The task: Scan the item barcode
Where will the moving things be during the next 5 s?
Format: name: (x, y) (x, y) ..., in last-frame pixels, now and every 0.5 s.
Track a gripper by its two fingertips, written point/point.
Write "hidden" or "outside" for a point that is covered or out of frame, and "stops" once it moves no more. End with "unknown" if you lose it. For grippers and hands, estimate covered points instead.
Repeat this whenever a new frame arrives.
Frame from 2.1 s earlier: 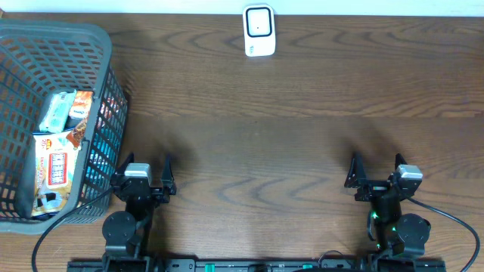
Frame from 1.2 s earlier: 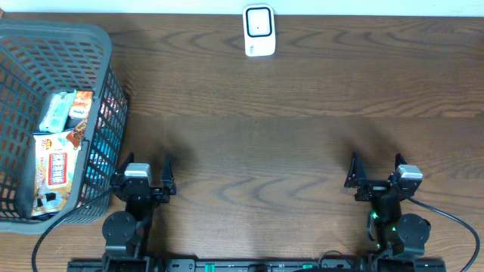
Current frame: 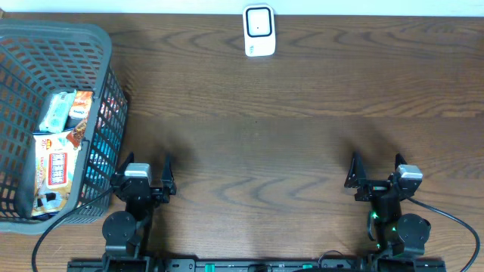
robot's left gripper: (135, 153)/(168, 155) (144, 152)/(177, 157) (155, 149)/(187, 161) (166, 124)/(197, 143) (166, 109)/(197, 126) (88, 80)/(130, 71) (7, 142)/(15, 102) (38, 176)/(41, 143) (56, 187)/(61, 151) (61, 186)/(66, 159) (61, 178)/(62, 176)

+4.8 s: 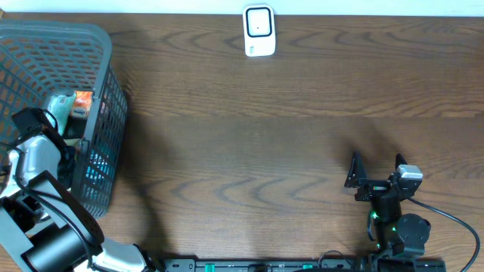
yellow snack bag with blue edges: (57, 174) (57, 166) (57, 165) (57, 165) (57, 165) (57, 165) (57, 165) (39, 125) (57, 86) (122, 58) (205, 76)
robot's left gripper: (62, 178)/(62, 177) (55, 169)/(55, 168) (29, 157)/(31, 140) (38, 184)/(62, 151) (22, 182)/(59, 158) (39, 177)/(79, 165) (58, 170)/(60, 170) (22, 124)/(25, 123) (18, 74)/(20, 72) (130, 47)/(133, 48) (221, 83)/(222, 84)

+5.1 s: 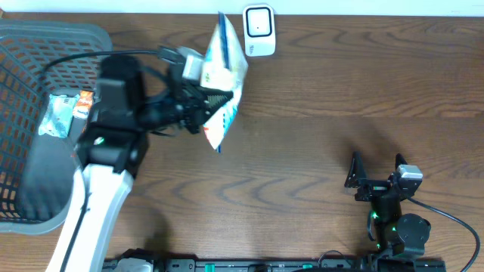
yellow snack bag with blue edges: (223, 82) (248, 120) (253, 129) (254, 131) (254, 133) (261, 138) (262, 141) (265, 142) (270, 147) (266, 144) (266, 144)
robot's left gripper: (229, 91)/(231, 92) (246, 125)/(248, 126) (246, 132)/(249, 134) (234, 114)/(263, 135) (254, 107)/(255, 108) (259, 140)/(260, 140) (259, 140)/(260, 141) (265, 126)/(266, 126) (269, 167)/(270, 167) (267, 137)/(273, 139) (275, 139)/(276, 140)

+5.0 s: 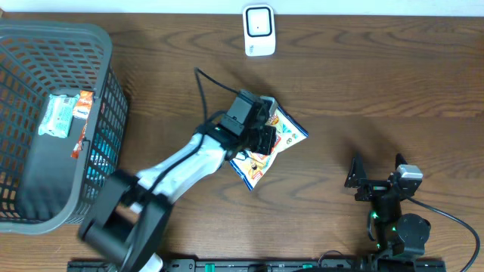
yellow snack bag with blue edges: (266, 144) (256, 136) (248, 130) stops
robot's left gripper: (275, 139)/(276, 140) (274, 137)/(275, 138) (226, 84)/(264, 96) (182, 88)/(229, 106) (133, 76)/(190, 87) (59, 60)/(126, 56) outside/(46, 55) outside/(11, 86) (25, 133)/(48, 101) (39, 133)/(58, 107) (58, 147)/(73, 121)

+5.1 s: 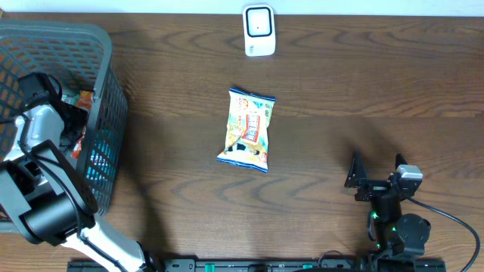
light teal wipes packet: (60, 116) (60, 116) (60, 116) (60, 116) (60, 116) (61, 119) (62, 123) (59, 135) (56, 144) (56, 142) (58, 135)
robot's left gripper: (58, 145)/(73, 120) (57, 143)/(72, 117) (47, 137)/(62, 109) (53, 138)/(65, 116) (59, 128)/(60, 127) (24, 109)/(25, 107) (23, 115)/(24, 113) (38, 124)/(39, 123) (28, 152)/(50, 117) (34, 162)/(61, 138) (38, 153)/(65, 139)

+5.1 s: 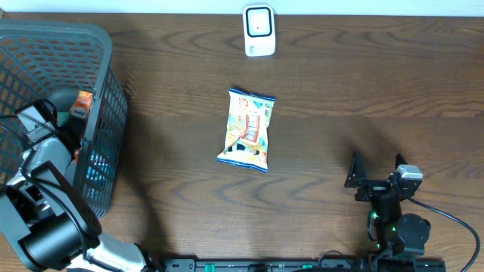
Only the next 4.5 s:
light teal wipes packet: (59, 133) (27, 106) (33, 65) (181, 75) (256, 104) (288, 126) (292, 131) stops
red candy bar: (82, 138) (77, 149) stops
robot's left gripper: (45, 148)/(60, 141) (40, 140)/(42, 139) (13, 86)/(16, 85) (204, 92)/(206, 93) (274, 126)/(276, 128) (271, 122)/(282, 133) (265, 93)/(283, 109) (123, 70)/(165, 74) outside/(38, 69) (17, 145)/(24, 102)

